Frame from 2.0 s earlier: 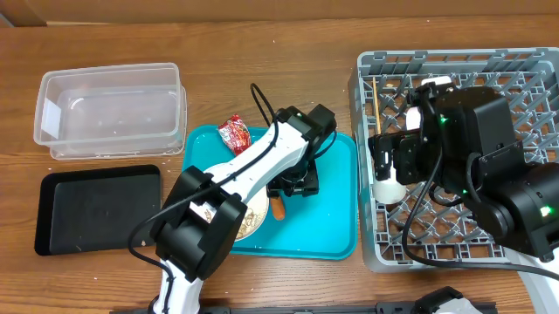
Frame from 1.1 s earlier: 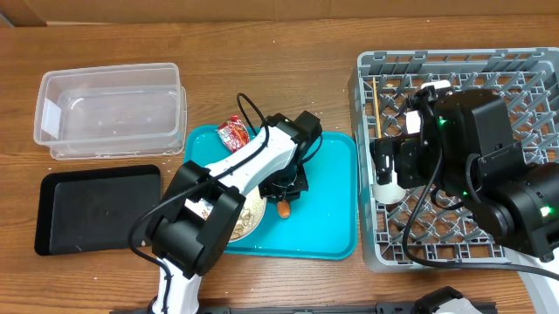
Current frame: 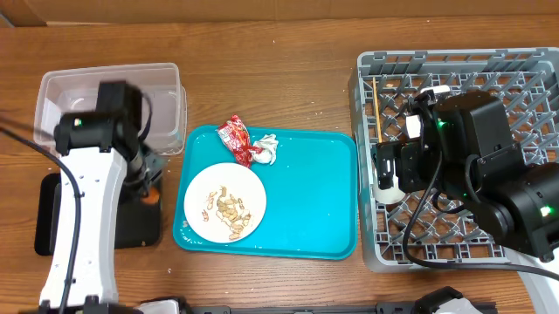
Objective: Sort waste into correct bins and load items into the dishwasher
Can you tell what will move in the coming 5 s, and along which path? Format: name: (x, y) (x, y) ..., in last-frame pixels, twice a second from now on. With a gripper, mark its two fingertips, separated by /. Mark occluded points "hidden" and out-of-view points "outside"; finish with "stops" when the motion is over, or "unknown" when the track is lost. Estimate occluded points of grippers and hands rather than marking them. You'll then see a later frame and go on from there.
orange carrot: (142, 191) (129, 213) (123, 222) stops
crumpled white napkin: (265, 149) (265, 149) (265, 149) (265, 157) (214, 118) hidden hidden hidden hidden hidden (101, 106)
red snack wrapper: (238, 140) (238, 140) (238, 140) hidden (238, 140) (238, 140) hidden hidden (147, 98) (139, 114) (132, 130)
robot's left gripper: (137, 194)/(145, 186) (123, 214)/(146, 184) (239, 118)/(270, 119) (270, 148)/(273, 149) (224, 98)/(224, 98) (153, 90)/(182, 80) (231, 135)/(259, 134) (244, 130)/(244, 130) (133, 92)/(152, 84) (178, 116)/(201, 114) (260, 186)/(269, 189)
robot's right gripper: (376, 155)/(430, 144) (375, 155)/(430, 144) (375, 155)/(430, 144) (375, 155)/(430, 144) (375, 155)/(430, 144) (373, 160)/(427, 149) (373, 160)/(427, 149) (373, 160)/(427, 149) (374, 164)/(428, 153) stops

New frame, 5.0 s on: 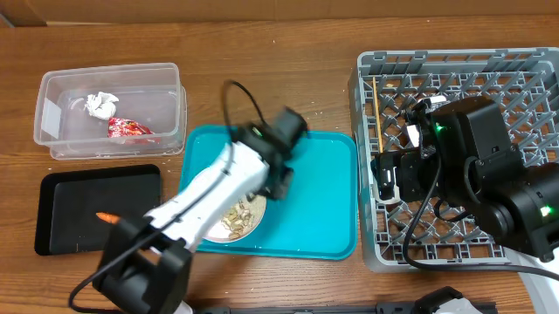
pale pink plate: (225, 202) (227, 202) (224, 184) (206, 182) (159, 190) (125, 190) (106, 186) (105, 179) (111, 168) (170, 147) (261, 123)
rice and peanut scraps: (226, 212) (229, 211) (227, 192) (208, 190) (161, 202) (129, 219) (118, 226) (116, 223) (116, 219) stops
robot's left gripper: (260, 186)/(269, 189) (257, 179)/(269, 181) (262, 183)/(262, 183) (261, 180)/(261, 180) (207, 175)/(207, 175) (149, 162)/(149, 161) (116, 164)/(116, 164) (113, 166)/(113, 165) (97, 180)/(97, 180) (223, 154)/(223, 154) (336, 127)/(336, 127)
robot's right gripper: (375, 168)/(429, 156) (375, 168)/(429, 156) (375, 168)/(429, 157) (375, 168)/(429, 157) (375, 168)/(429, 157) (375, 168)/(428, 157) (375, 168)/(428, 157) (375, 168)/(428, 157) (375, 168)/(428, 156) (374, 167)/(428, 156) (390, 164)/(447, 155)

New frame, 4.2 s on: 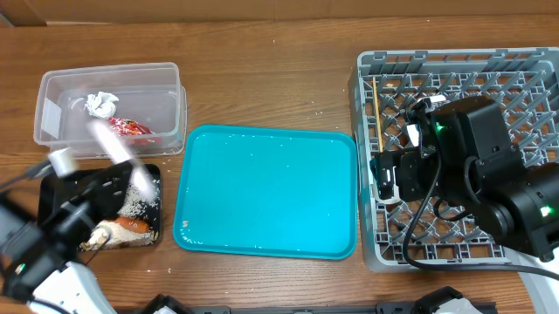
pale pink plate: (122, 160) (213, 136) (303, 111) (387, 90) (388, 102) (390, 111) stops
robot's left gripper: (132, 163)/(132, 163) (285, 152)/(285, 152) (376, 69)/(376, 69) (395, 81)/(395, 81) (376, 89)/(398, 74) (221, 101)/(270, 91) (134, 154)/(193, 140) (144, 147)/(202, 134) (160, 140)/(214, 129) (175, 139)/(226, 132) (185, 143)/(232, 138)
robot's right gripper: (375, 167)/(428, 156) (375, 169)/(429, 158) (412, 190)/(472, 178) (408, 188)/(466, 178) (408, 189)/(466, 178) (407, 189)/(466, 179) (407, 189)/(466, 179) (445, 161)/(514, 150) (418, 180)/(472, 178) (394, 179)/(440, 175) (394, 179)/(440, 175)

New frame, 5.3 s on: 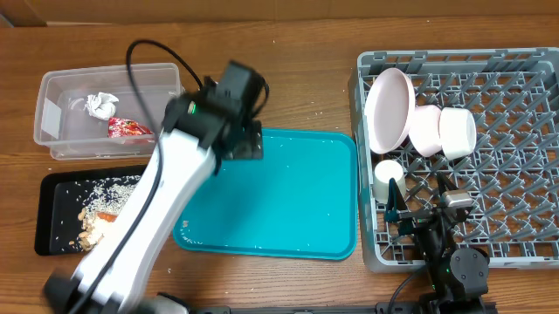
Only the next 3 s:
robot's left gripper: (196, 145)/(246, 143) (131, 160)/(186, 152) (141, 193)/(190, 189) (150, 189)/(196, 185) stops

